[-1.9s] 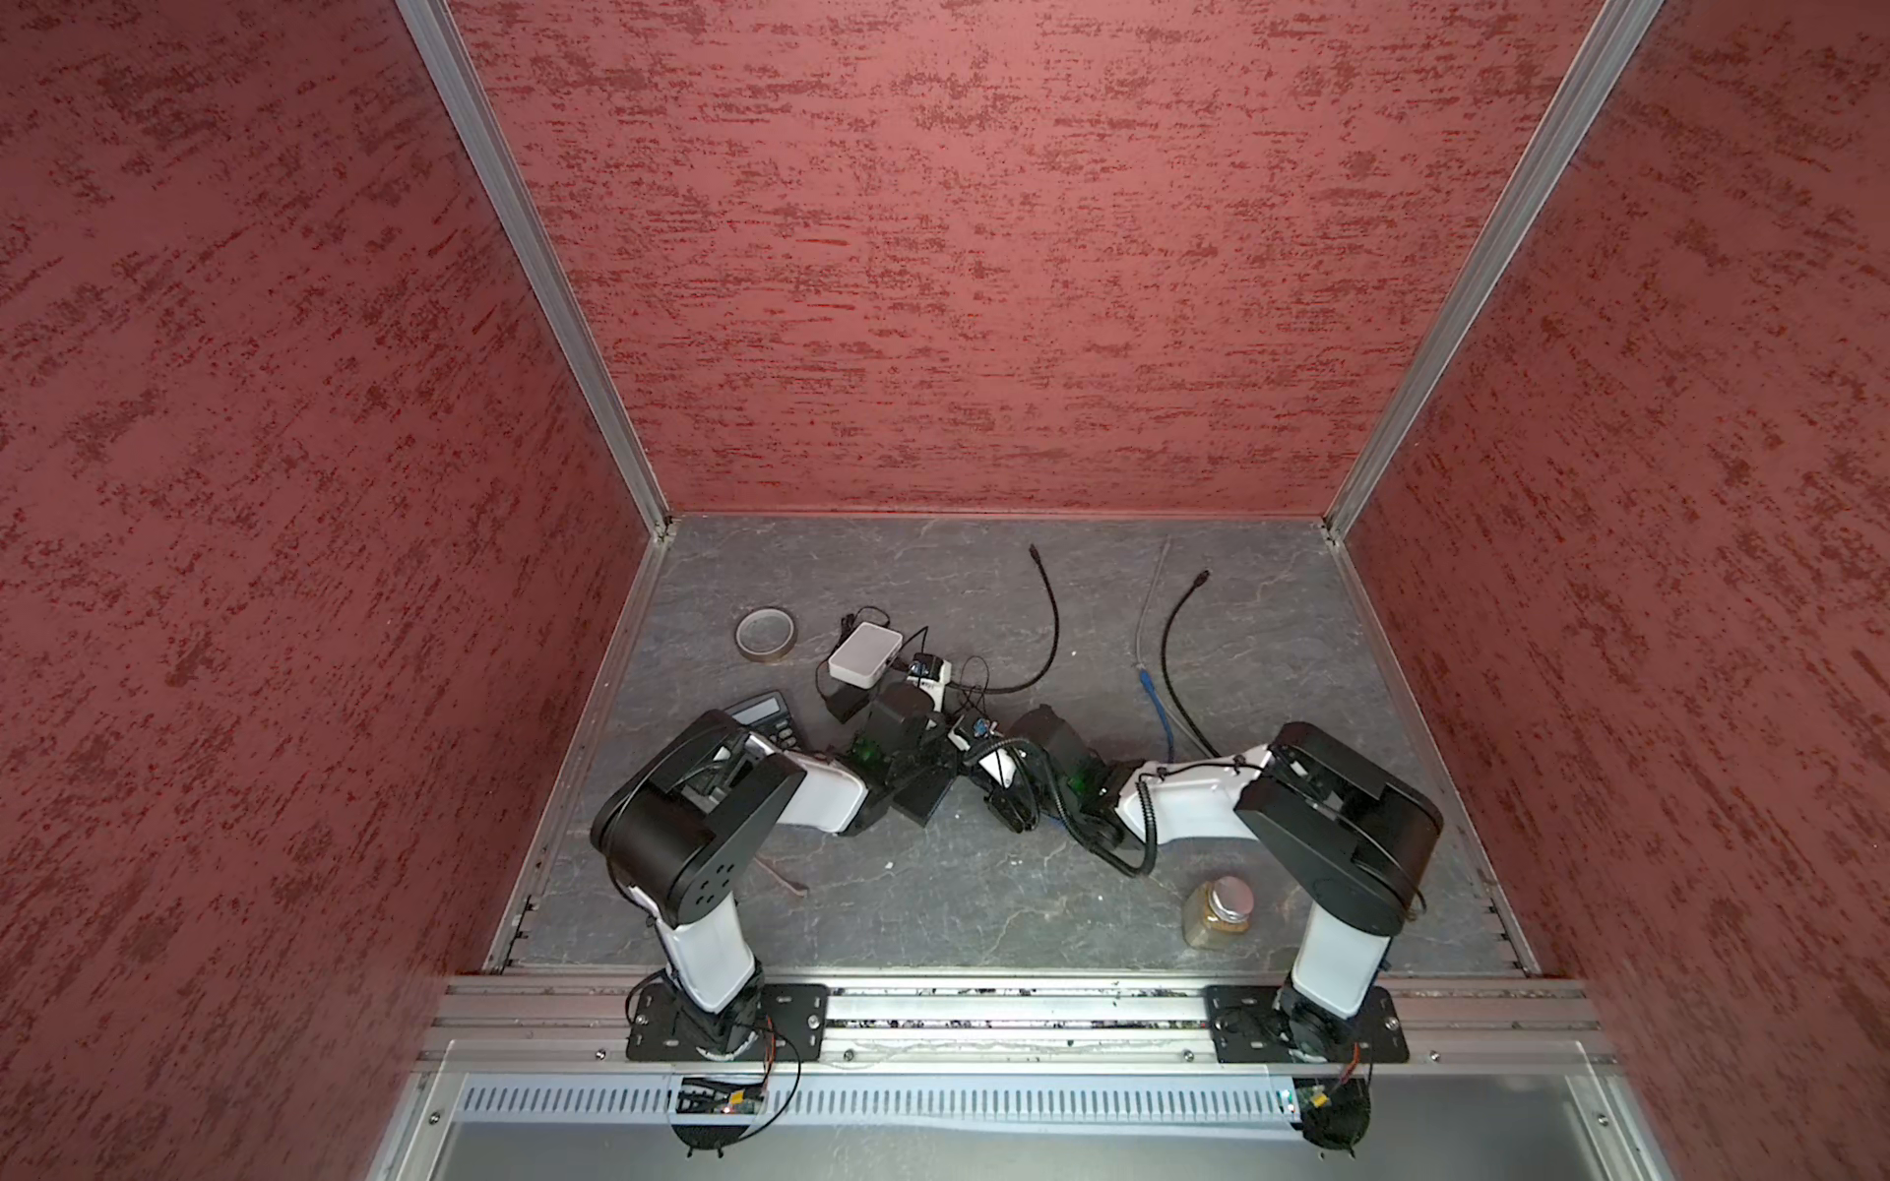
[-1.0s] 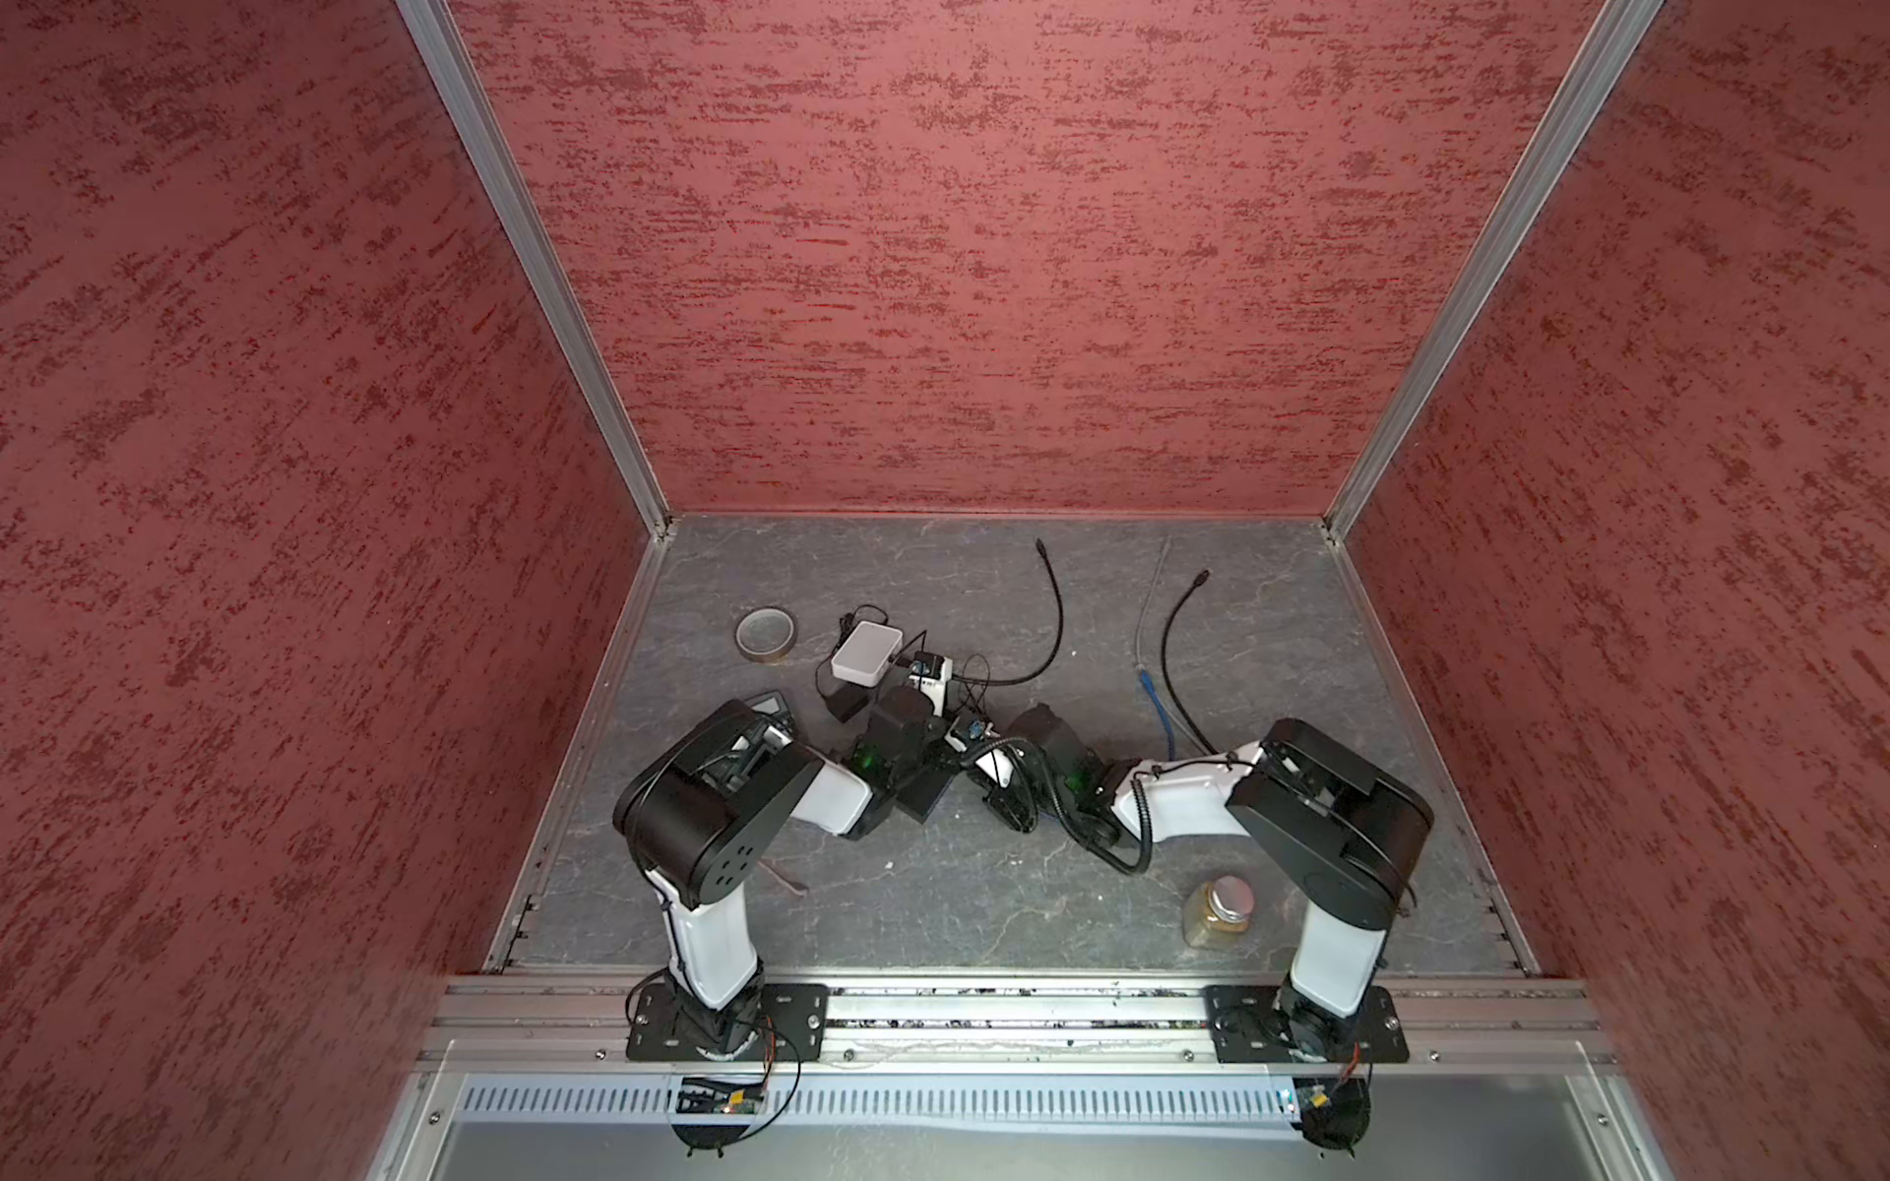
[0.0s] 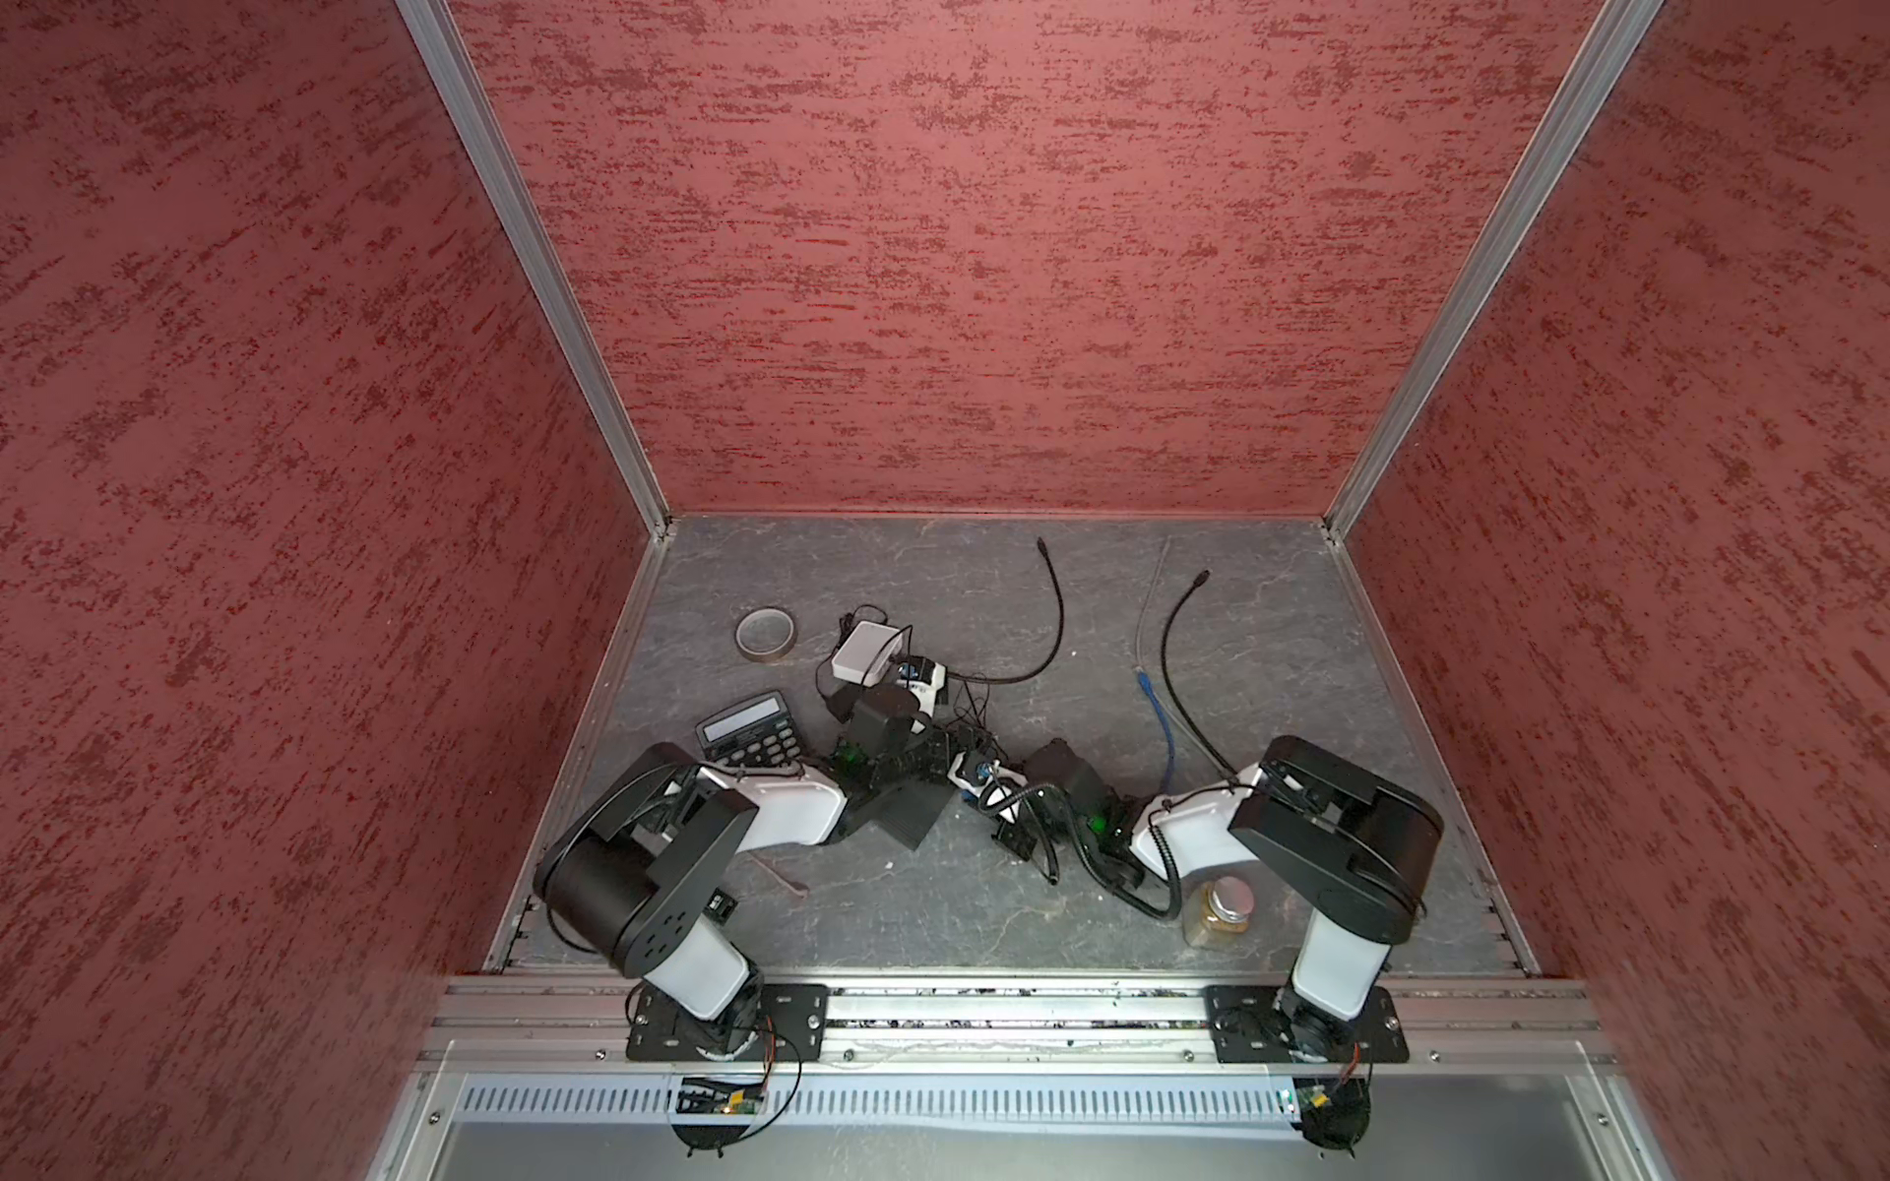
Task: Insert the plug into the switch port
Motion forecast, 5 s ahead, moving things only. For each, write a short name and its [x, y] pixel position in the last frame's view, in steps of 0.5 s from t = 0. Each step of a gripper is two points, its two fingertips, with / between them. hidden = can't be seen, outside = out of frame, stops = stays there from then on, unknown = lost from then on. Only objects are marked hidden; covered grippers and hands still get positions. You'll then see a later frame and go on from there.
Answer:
robot's left gripper: [940, 733]/[992, 741] [884, 729]/[944, 726] [852, 727]/[913, 719] [845, 730]/[904, 720] [870, 741]/[931, 739] [897, 742]/[960, 748] stops
robot's right gripper: [969, 799]/[972, 793] [953, 788]/[955, 782] [945, 779]/[946, 773] [949, 779]/[960, 743] [994, 702]/[1024, 673] [1133, 640]/[1173, 640] [1174, 677]/[1209, 680] [1168, 676]/[1197, 678] [1170, 679]/[1188, 680] [1179, 671]/[1180, 671] [1188, 625]/[1189, 624]

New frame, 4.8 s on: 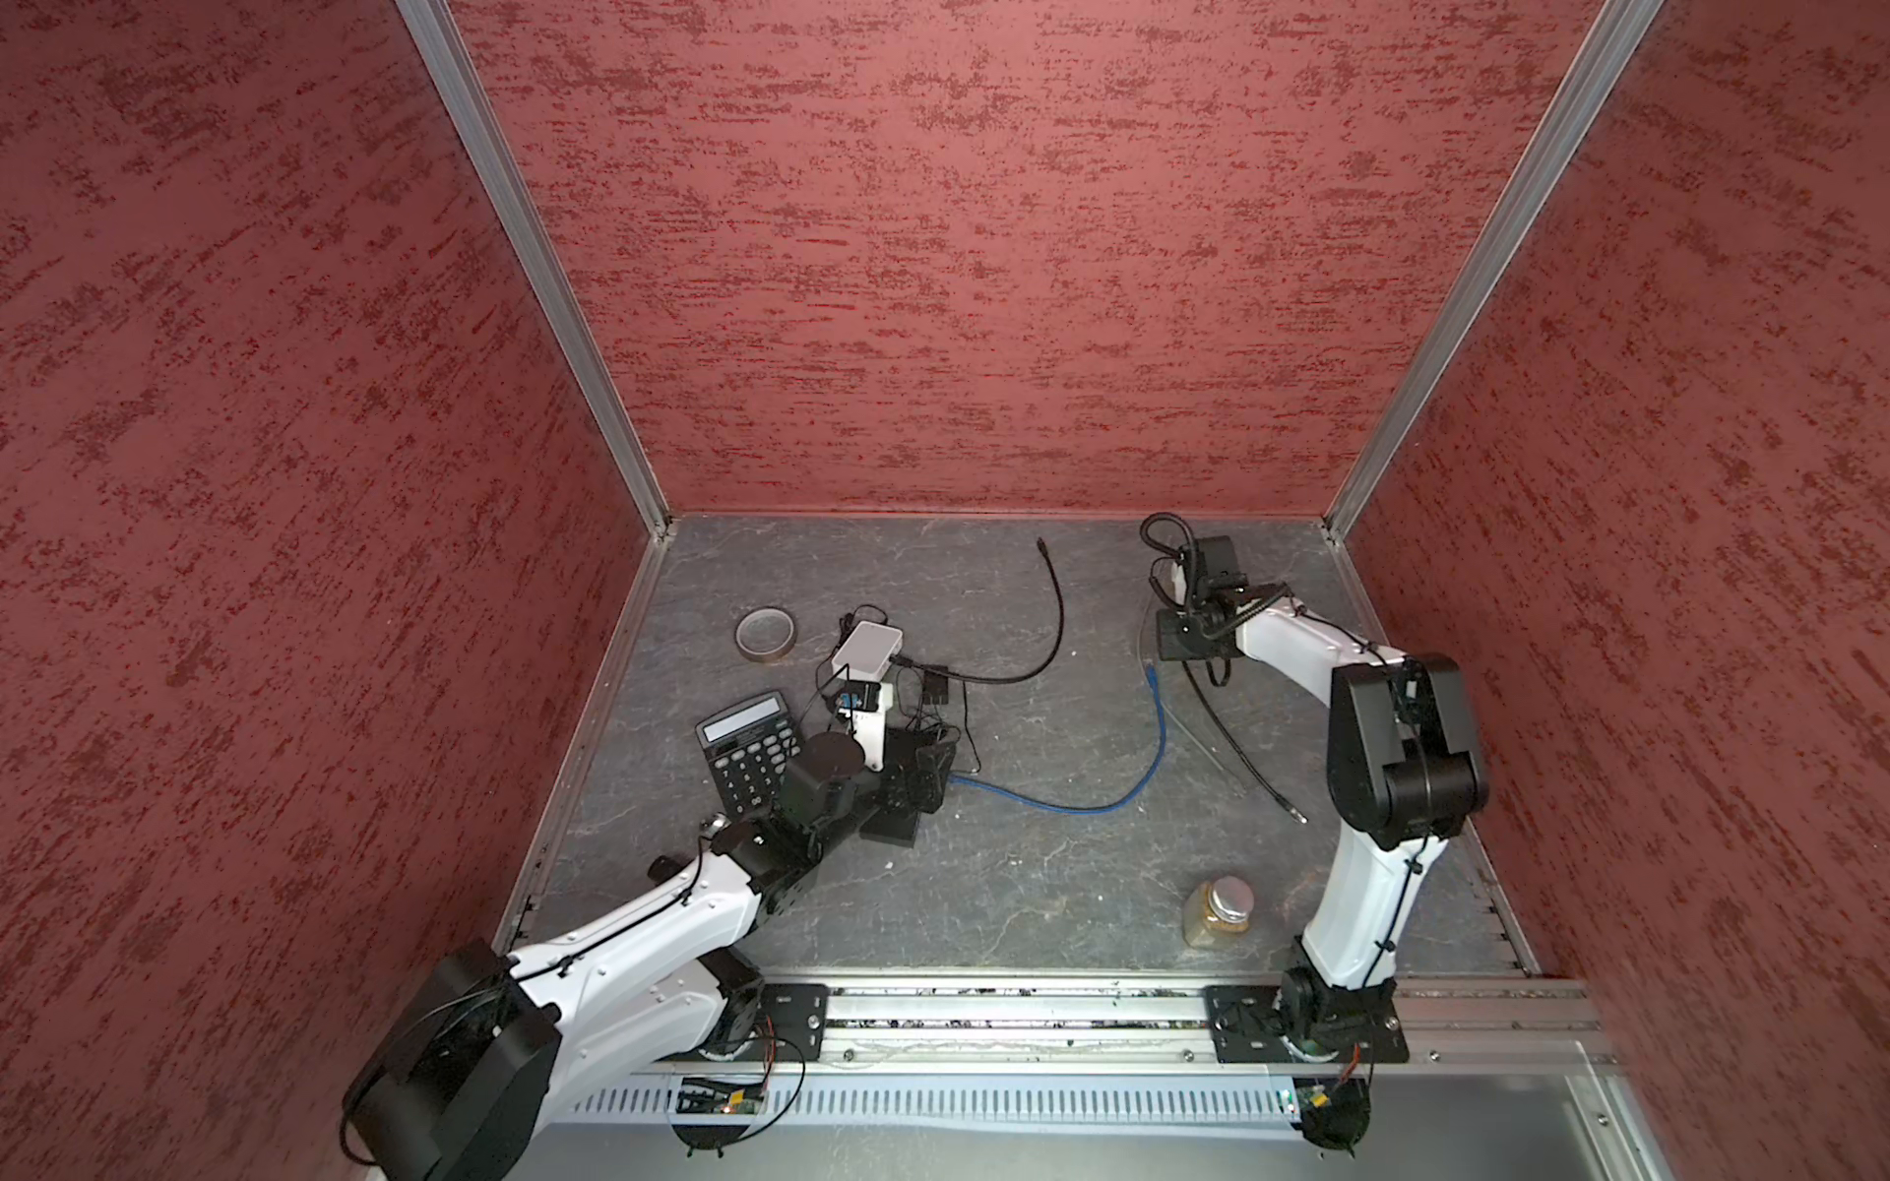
black ethernet cable: [1205, 694] [1199, 676] [1183, 681] [1180, 684] [1181, 683] [1192, 686] [1208, 663] [1171, 631] [1143, 614] stops
robot's left gripper: [889, 735]/[953, 748] [894, 736]/[957, 750] [894, 736]/[958, 750] [894, 736]/[957, 752] [898, 737]/[960, 753] [901, 739]/[963, 756] [906, 745]/[967, 762] [962, 740]/[1024, 765] [1057, 747]/[1116, 782] [1091, 736]/[1138, 762] [1120, 737]/[1146, 754]
robot's right gripper: [1184, 641]/[1184, 641] [1180, 619]/[1181, 619] [1158, 631]/[1161, 631] [1172, 666]/[1187, 666] [1183, 710]/[1197, 710] [1193, 715]/[1194, 715] [1208, 669]/[1210, 668] [1160, 651]/[1162, 651] [1127, 633]/[1128, 634] stops

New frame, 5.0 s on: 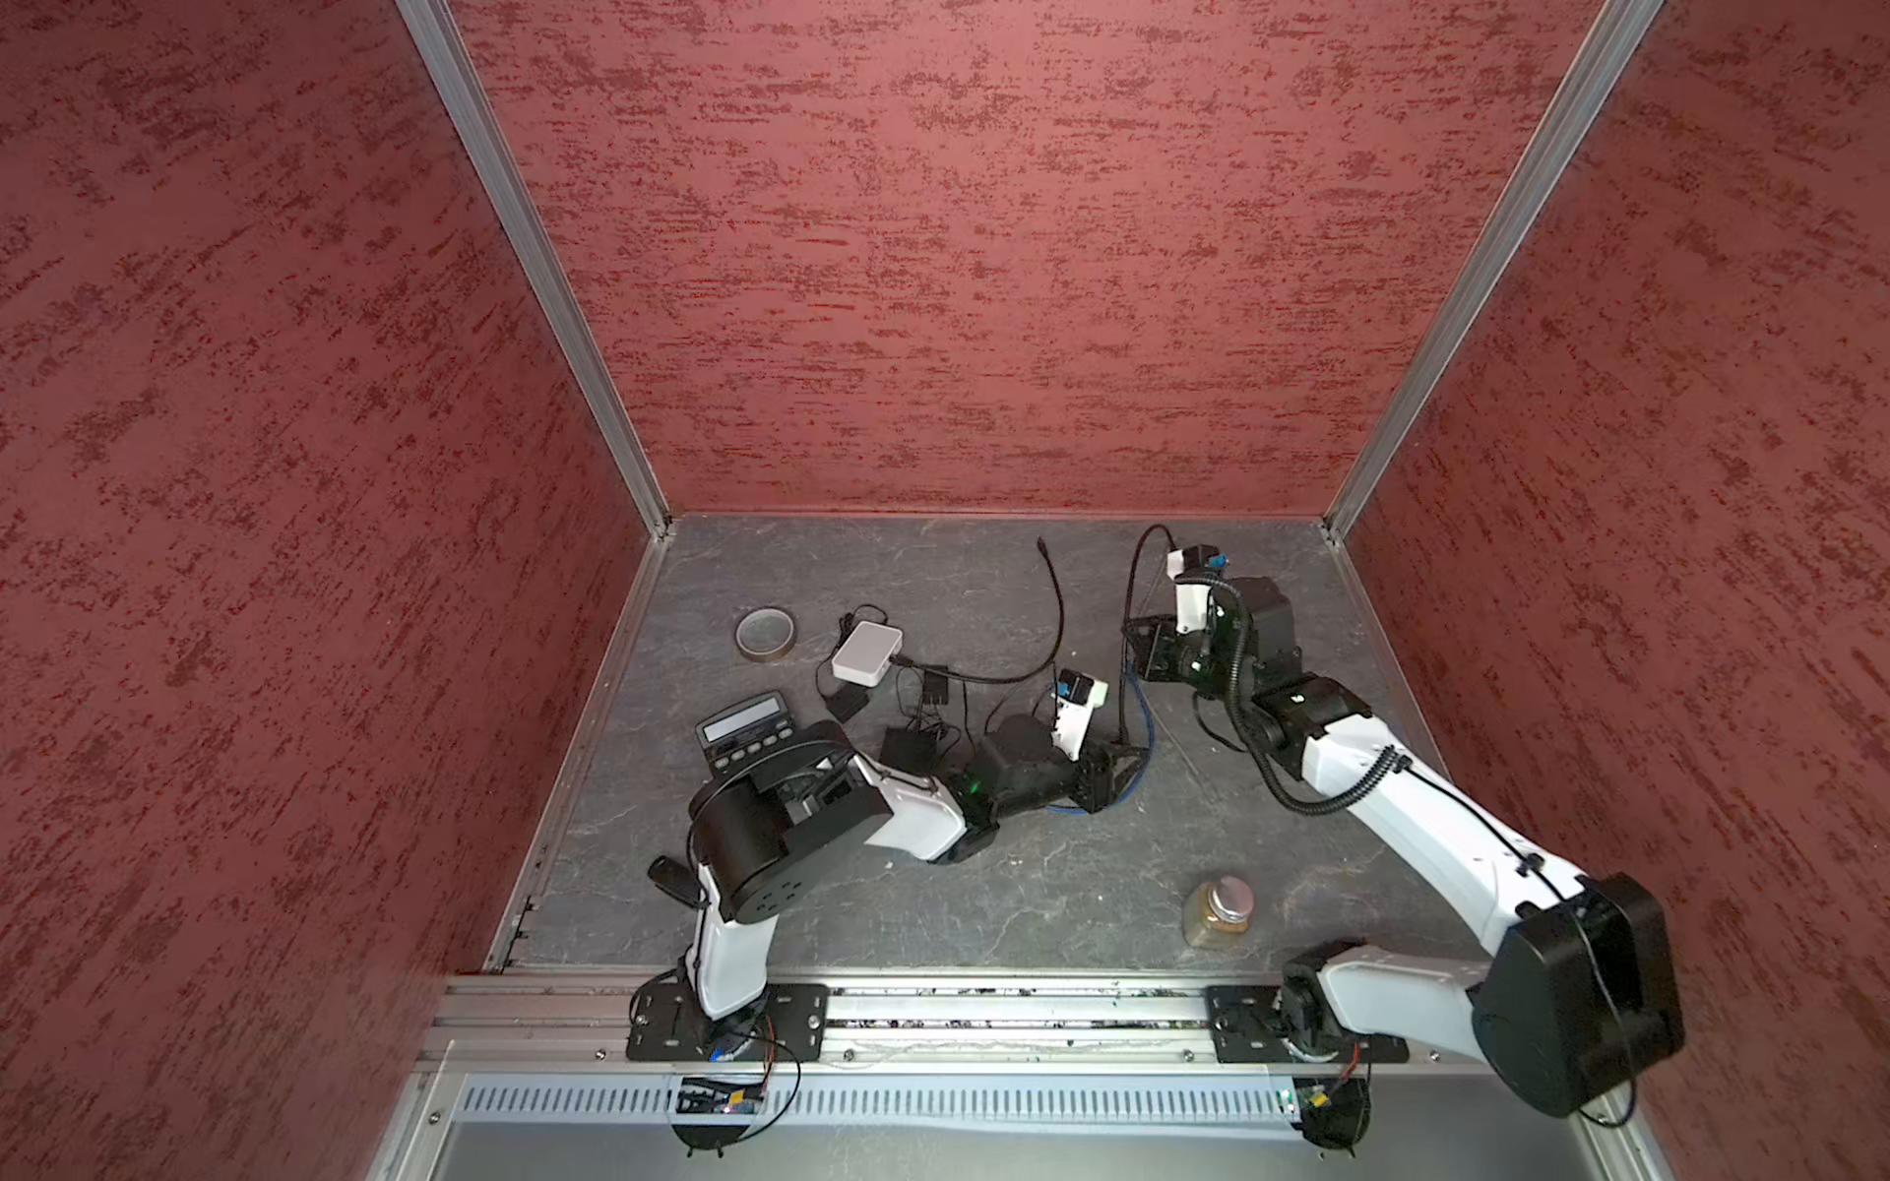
black ethernet cable: [1140, 605] [1140, 608] [1139, 643] [1122, 678] [1116, 704] [1107, 720] [1104, 736] [1098, 744] stops
robot's left gripper: [1122, 738]/[1146, 753] [1127, 750]/[1133, 754] [1100, 748]/[1107, 754] [1048, 763]/[1054, 771] [1022, 780]/[1026, 788] [1014, 787]/[1018, 796] [1001, 801]/[1005, 810] stops
robot's right gripper: [1126, 625]/[1127, 625] [1130, 626]/[1131, 626] [1130, 654]/[1142, 653] [1119, 693]/[1131, 686] [1077, 742]/[1087, 718] [1051, 784]/[1055, 752] [1036, 801]/[1036, 770] [1022, 802]/[1019, 774] [1017, 804]/[1015, 784] stops

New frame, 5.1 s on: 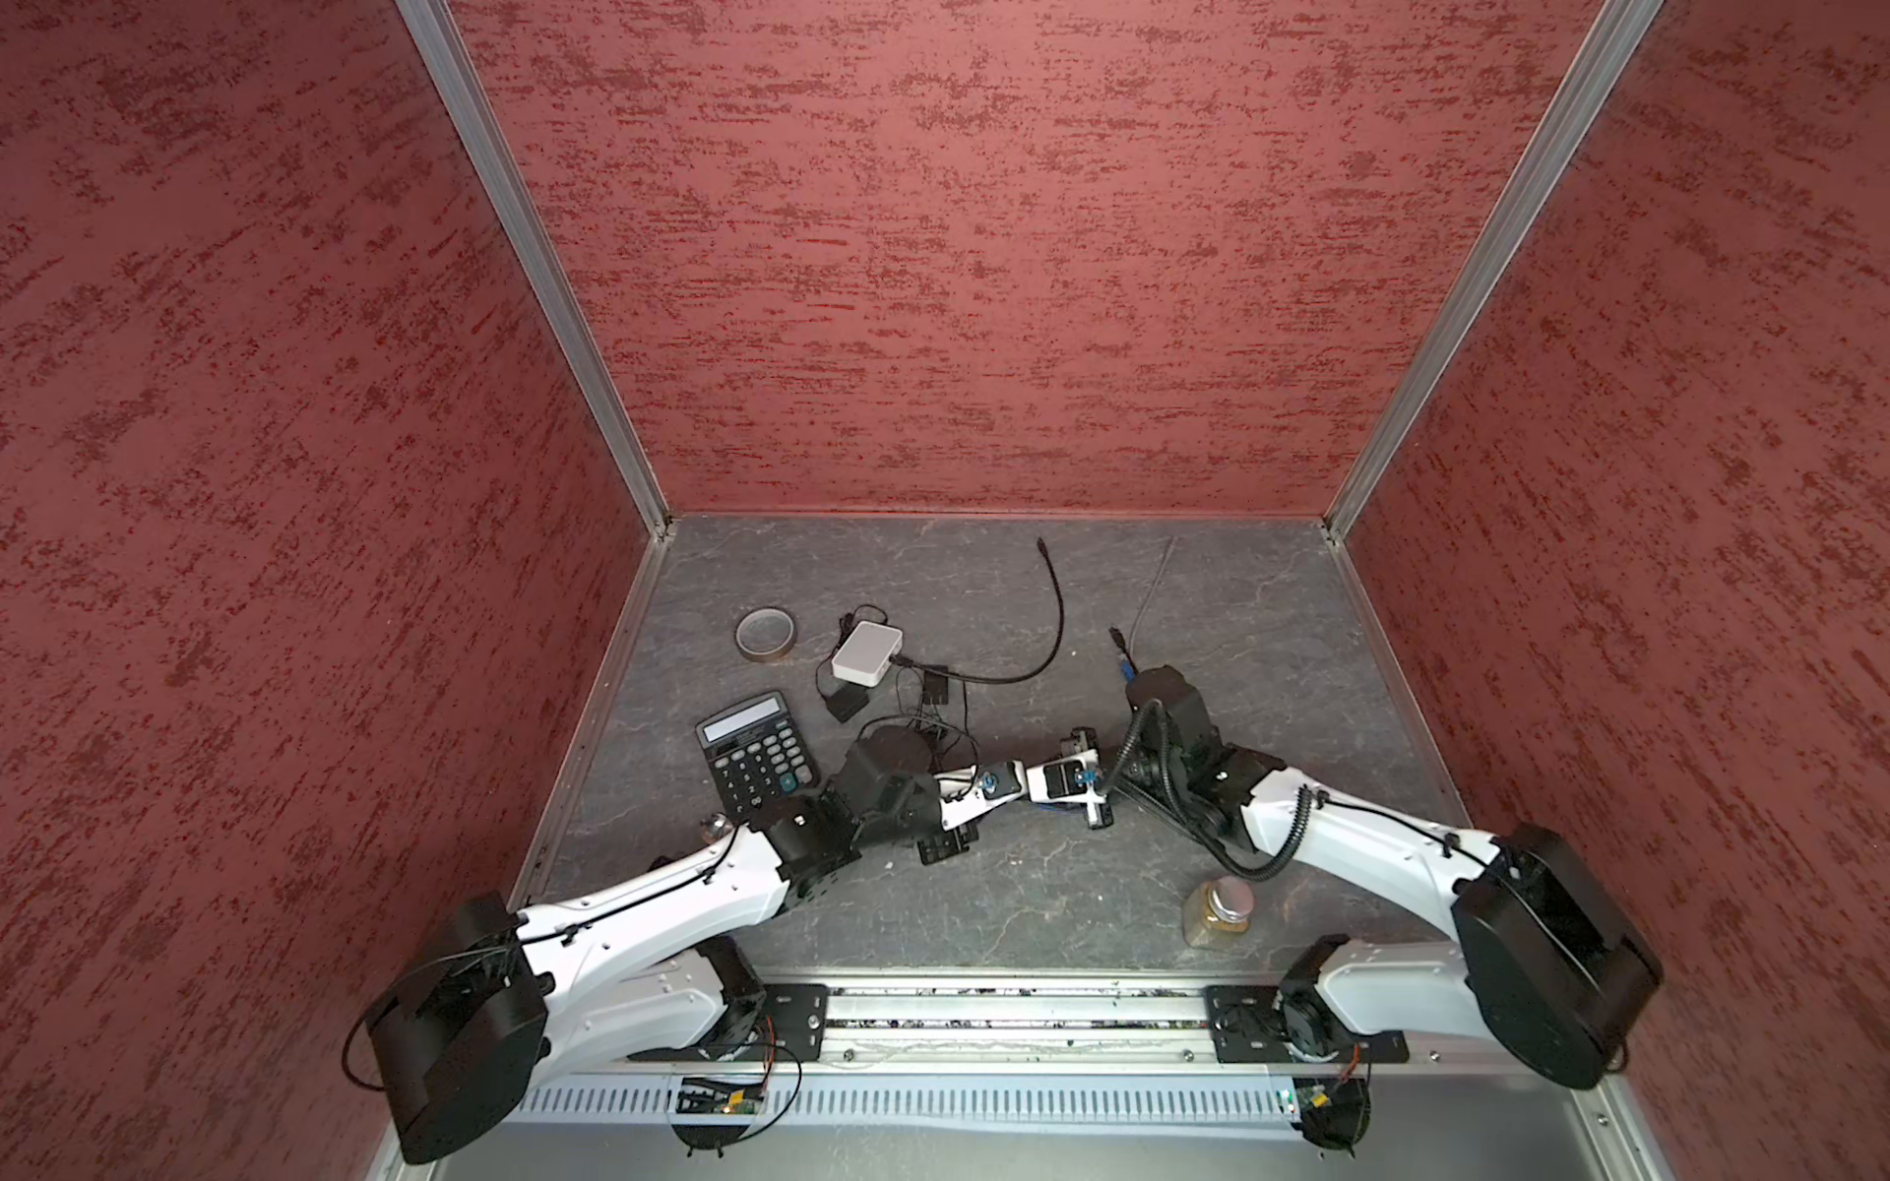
black network switch: [898, 785] [898, 785] [898, 785] [898, 785] [898, 785] [898, 785] [913, 781] [936, 774] stops
black ethernet cable: [1093, 753] [1096, 755] [1118, 768] [1131, 774] stops
robot's left gripper: [999, 791]/[1002, 801] [985, 757]/[1005, 806] [930, 742]/[980, 789] [867, 793]/[937, 805] [853, 818]/[921, 824] [869, 806]/[922, 813] [888, 804]/[936, 810] [924, 791]/[970, 797] stops

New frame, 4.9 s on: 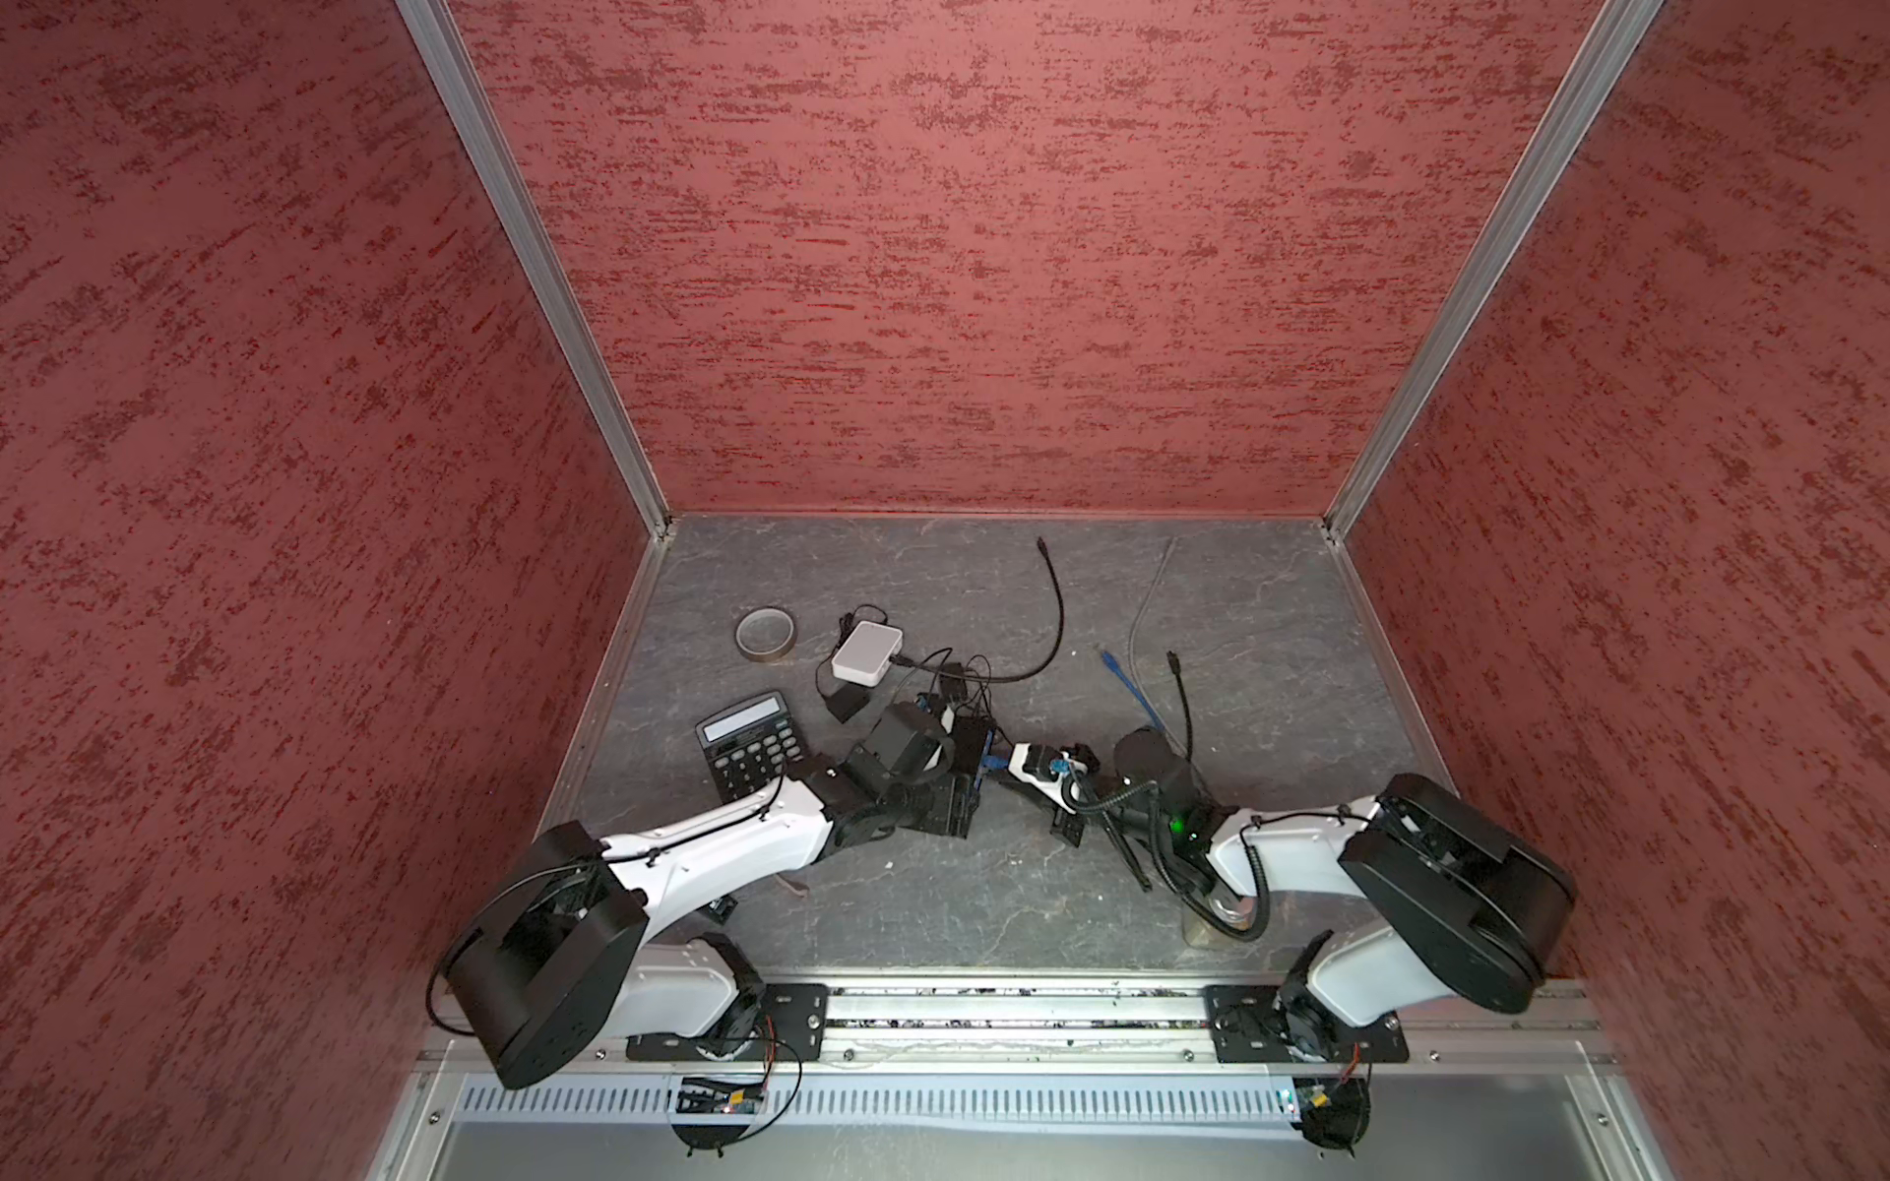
robot's left gripper: [932, 794]/[977, 803] [924, 797]/[970, 807] [923, 809]/[968, 824] [914, 817]/[960, 834] [916, 818]/[963, 834] [916, 790]/[963, 802] [907, 790]/[954, 798] [902, 772]/[950, 779] [887, 765]/[955, 773] [907, 728]/[980, 739] [935, 721]/[1005, 740]
robot's right gripper: [1001, 781]/[1003, 774] [993, 784]/[995, 777] [989, 801]/[990, 794] [979, 813]/[981, 806] [977, 810]/[979, 803] [976, 794]/[986, 772] [989, 755]/[1013, 717] [1078, 665]/[1120, 648] [1131, 678]/[1174, 675] [1162, 700]/[1203, 704] [1163, 735]/[1201, 739]

